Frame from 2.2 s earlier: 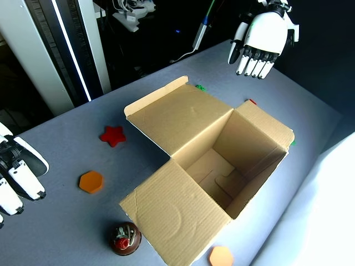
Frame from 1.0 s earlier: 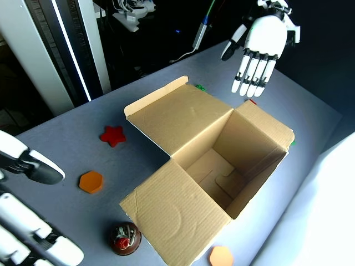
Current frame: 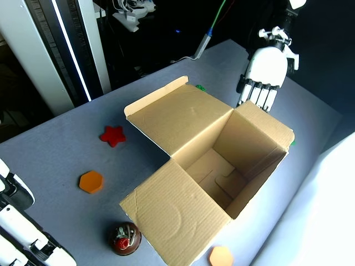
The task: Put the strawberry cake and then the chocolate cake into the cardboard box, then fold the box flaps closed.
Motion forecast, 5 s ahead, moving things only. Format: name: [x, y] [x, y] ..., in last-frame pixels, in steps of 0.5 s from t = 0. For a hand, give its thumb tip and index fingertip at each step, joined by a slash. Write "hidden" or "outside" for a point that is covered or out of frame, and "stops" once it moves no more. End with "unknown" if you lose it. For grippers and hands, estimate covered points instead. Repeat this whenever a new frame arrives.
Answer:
strawberry cake: hidden hidden hidden hidden hidden hidden hidden hidden [268, 90] [278, 85] [284, 84]
left robot hand: [30, 202]/[73, 265] [30, 203]/[72, 265] [30, 203]/[72, 265] [30, 203]/[71, 265] [31, 203]/[72, 265] [30, 202]/[73, 265] [32, 201]/[73, 263] [36, 199]/[75, 261] [33, 201]/[76, 261] [35, 200]/[77, 261] [37, 197]/[77, 261]
right robot hand: [239, 91]/[237, 112] [238, 104]/[239, 122] [241, 112]/[241, 128] [246, 117]/[244, 132] [250, 120]/[247, 134] [252, 121]/[249, 134] [252, 117]/[249, 130] [251, 112]/[248, 124] [259, 96]/[258, 110] [272, 84]/[272, 100] [278, 82]/[276, 100]

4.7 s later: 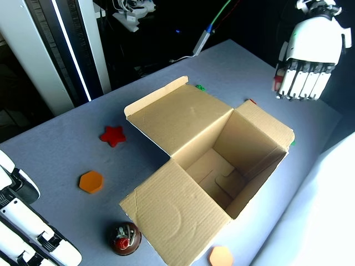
strawberry cake: [284, 81] [283, 86] [268, 97] [253, 120] [242, 131] [228, 148] [203, 171] [197, 178] [196, 182] [195, 185] [195, 185]
left robot hand: [37, 198]/[78, 260] [38, 196]/[77, 261] [35, 198]/[75, 262] [36, 198]/[76, 262] [37, 197]/[76, 262] [39, 197]/[76, 262] [46, 197]/[82, 263] [67, 202]/[104, 264] [91, 207]/[129, 265] [114, 212]/[154, 265] [117, 216]/[154, 265]
right robot hand: [278, 81]/[278, 97] [278, 83]/[274, 102] [260, 93]/[239, 117] [247, 112]/[225, 140] [237, 123]/[213, 151] [231, 126]/[200, 165] [227, 120]/[212, 170] [229, 105]/[223, 152] [232, 88]/[233, 129] [234, 72]/[242, 106] [230, 72]/[239, 106]

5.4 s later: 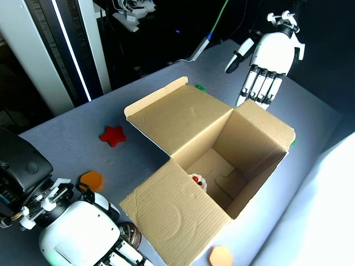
chocolate cake: [125, 238] [125, 232] [113, 246] [144, 223] hidden hidden hidden hidden hidden [219, 177] [218, 177]
left robot hand: [119, 218]/[154, 265] [122, 220]/[142, 258] [110, 233]/[112, 264] [138, 207]/[163, 247] [195, 168]/[223, 183] [219, 154]/[244, 152] [223, 147]/[243, 144] [225, 136]/[270, 139] [171, 172]/[182, 203] [118, 208]/[94, 265] [100, 220]/[103, 265]
right robot hand: [227, 72]/[237, 106] [219, 72]/[226, 104] [215, 72]/[221, 102] [214, 74]/[221, 103] [214, 76]/[224, 104] [222, 82]/[236, 108] [224, 86]/[239, 111] [226, 88]/[244, 111] [233, 84]/[256, 109] [240, 81]/[268, 107] [229, 84]/[248, 122]

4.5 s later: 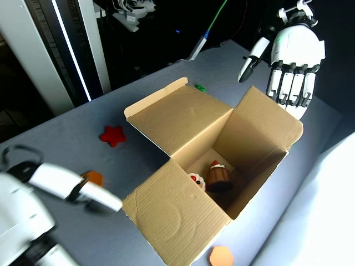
cardboard box: [209, 168] [204, 170] [204, 170] [207, 164] [211, 158] [212, 156] [212, 156] [210, 155] [210, 155] [210, 147] [217, 152]
left robot hand: [118, 208]/[94, 265] [100, 220]/[103, 265] [118, 178]/[140, 227] [138, 153]/[168, 198] [158, 128]/[196, 169] [168, 121]/[209, 161] [172, 127]/[212, 167] [152, 131]/[187, 182] [119, 137]/[144, 205] [110, 137]/[132, 210] [111, 136]/[132, 211]
right robot hand: [240, 81]/[268, 107] [229, 84]/[248, 122] [211, 91]/[220, 130] [216, 91]/[226, 131] [221, 92]/[233, 131] [225, 89]/[237, 126] [228, 84]/[240, 117] [201, 78]/[205, 104] [179, 76]/[186, 98] [176, 67]/[186, 89] [184, 68]/[192, 98]

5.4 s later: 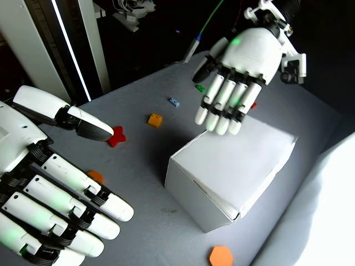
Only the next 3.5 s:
left robot hand: [110, 135]/[130, 215] [112, 134]/[135, 210] [112, 135]/[134, 210] [113, 132]/[135, 204] [112, 135]/[124, 188] [107, 144]/[106, 171] [106, 145]/[106, 169] [108, 145]/[108, 168]
right robot hand: [195, 81]/[199, 122] [206, 103]/[214, 150] [211, 105]/[219, 151] [222, 87]/[233, 128] [225, 70]/[238, 99] [216, 61]/[223, 74] [213, 53]/[217, 63] [216, 50]/[221, 60]

